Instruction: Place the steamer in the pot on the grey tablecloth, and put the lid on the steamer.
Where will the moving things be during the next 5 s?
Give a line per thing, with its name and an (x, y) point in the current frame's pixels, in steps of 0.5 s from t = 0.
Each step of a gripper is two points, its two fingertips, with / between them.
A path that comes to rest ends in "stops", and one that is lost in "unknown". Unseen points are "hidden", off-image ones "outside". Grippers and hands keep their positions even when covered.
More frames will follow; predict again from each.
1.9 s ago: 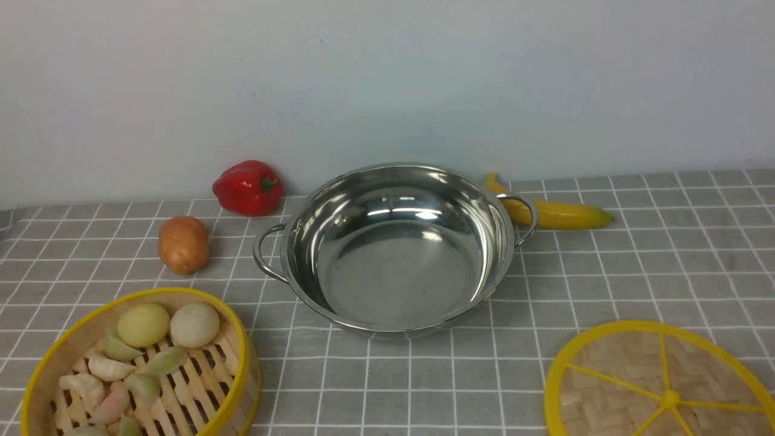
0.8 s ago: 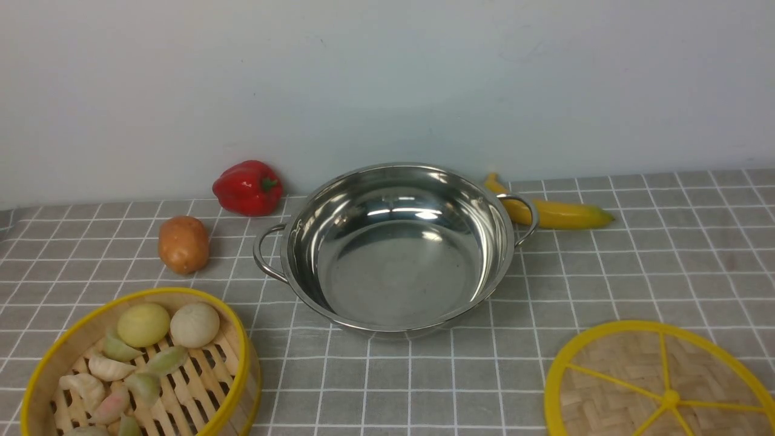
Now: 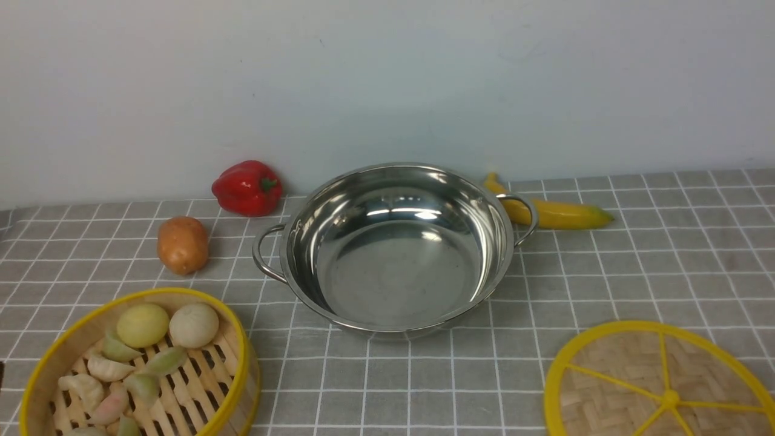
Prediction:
yellow-rimmed bamboo steamer with food: (140, 384) (140, 384) (140, 384) (140, 384) (140, 384) (152, 365) (207, 270) (271, 196) (367, 207) (392, 236) (394, 240)
robot's left gripper: outside (30, 405)/(78, 434) (149, 408)/(175, 427) (198, 401)/(219, 418) (210, 417)/(233, 432) (222, 435)/outside (199, 338)/(202, 340) (331, 247)/(333, 251) (393, 256)/(393, 260) (406, 291)/(407, 295) (410, 284)/(415, 301)

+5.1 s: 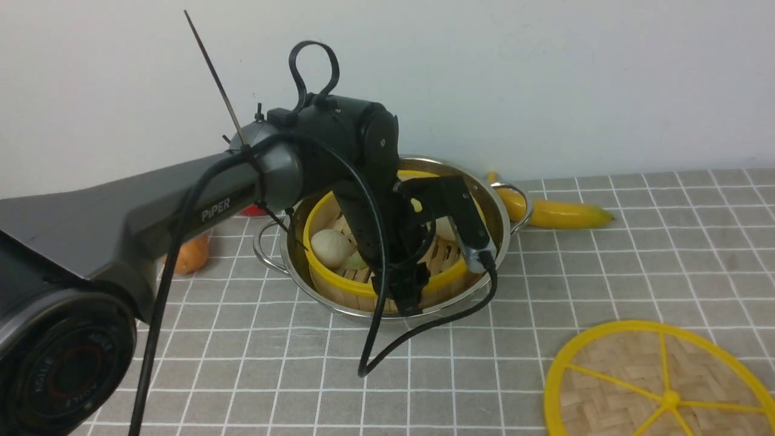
robot's left gripper: (407, 273)/(415, 302) (394, 110)/(423, 148) outside outside outside/(19, 348) outside outside stops
robot's right gripper: outside outside outside outside outside outside outside outside outside outside (712, 363)/(731, 347)

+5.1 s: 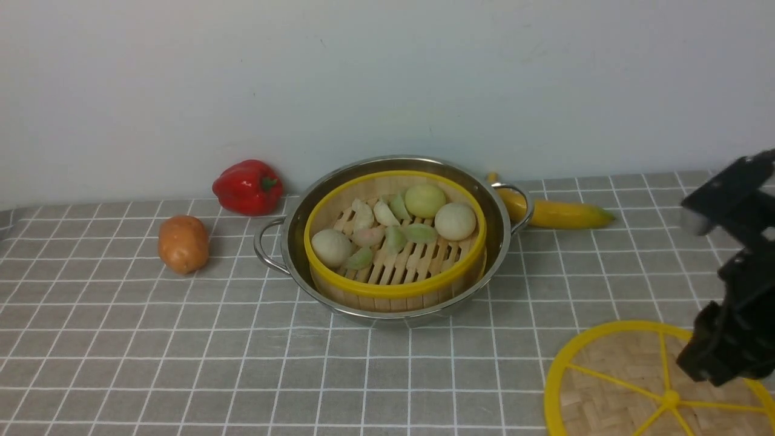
yellow-rimmed woven bamboo lid: (665, 405) (665, 405) (665, 405) (665, 405) (652, 377) (569, 245) (426, 169) (396, 189) stops
robot's right gripper: (696, 366)/(715, 351) (669, 402)/(688, 387) (666, 394)/(685, 380) (665, 413)/(684, 399) (673, 396)/(686, 388) (590, 210)/(602, 199) (433, 159)/(441, 147) (404, 181)/(410, 169) (411, 178)/(417, 167) (416, 175)/(422, 163) (410, 173)/(416, 162)

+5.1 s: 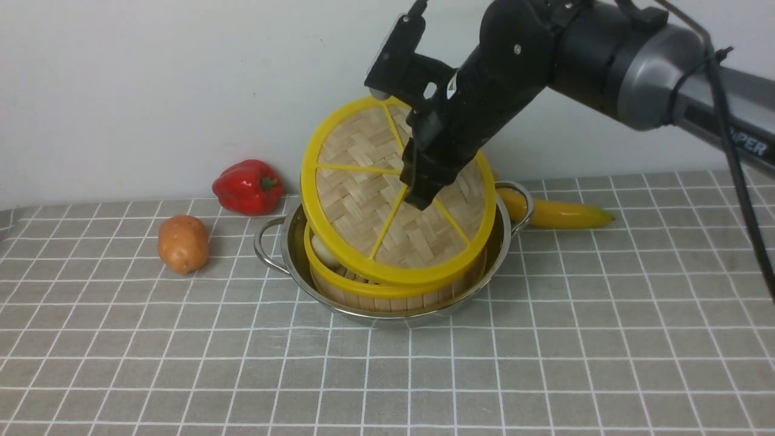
yellow-rimmed woven bamboo lid: (398, 190) (401, 201) (401, 202) (400, 197) (398, 196) (397, 196) (396, 196) (405, 218) stops
robot's right gripper: (411, 177)/(417, 165) (411, 193)/(418, 181) (411, 193)/(417, 181) (410, 184)/(416, 172) (407, 182)/(413, 170) (406, 181)/(412, 169) (405, 181)/(411, 168) (399, 184)/(409, 164) (408, 214)/(416, 196) (405, 201)/(414, 183) (403, 198)/(412, 179)

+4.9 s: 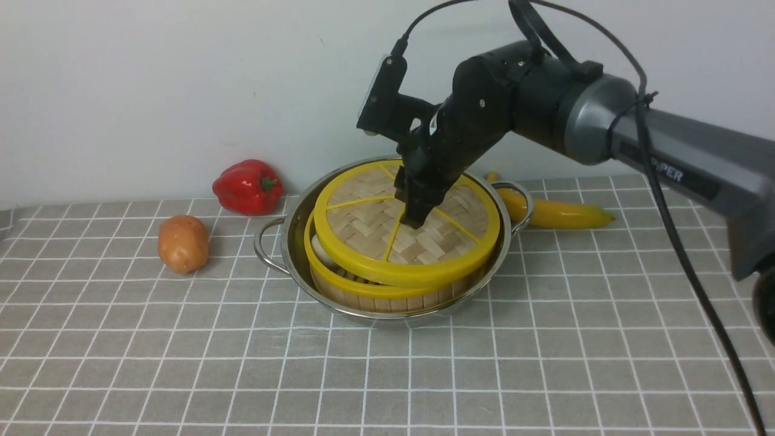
yellow-rimmed woven bamboo lid: (407, 223) (403, 224) (397, 229) (395, 230) (396, 230) (396, 230) (396, 230) (396, 229) (396, 223) (394, 225) (392, 230)
robot's right gripper: (403, 198)/(411, 179) (405, 195)/(409, 185) (393, 199)/(397, 190) (387, 196)/(387, 196) (380, 196)/(381, 192) (381, 199)/(391, 178) (392, 189)/(403, 171) (388, 198)/(399, 181) (391, 187)/(397, 179) (385, 192)/(390, 184) (385, 195)/(390, 186)

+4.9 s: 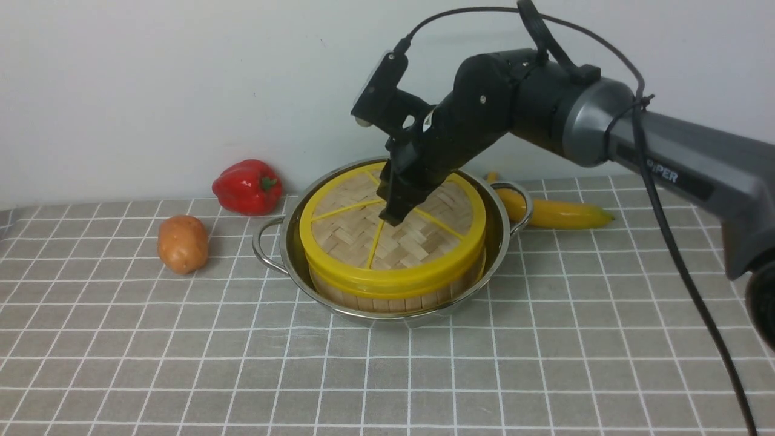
robot's right gripper: (384, 193)/(390, 185) (387, 197)/(395, 184) (425, 28)/(427, 26) outside (680, 45)/(683, 44) outside outside outside outside outside outside

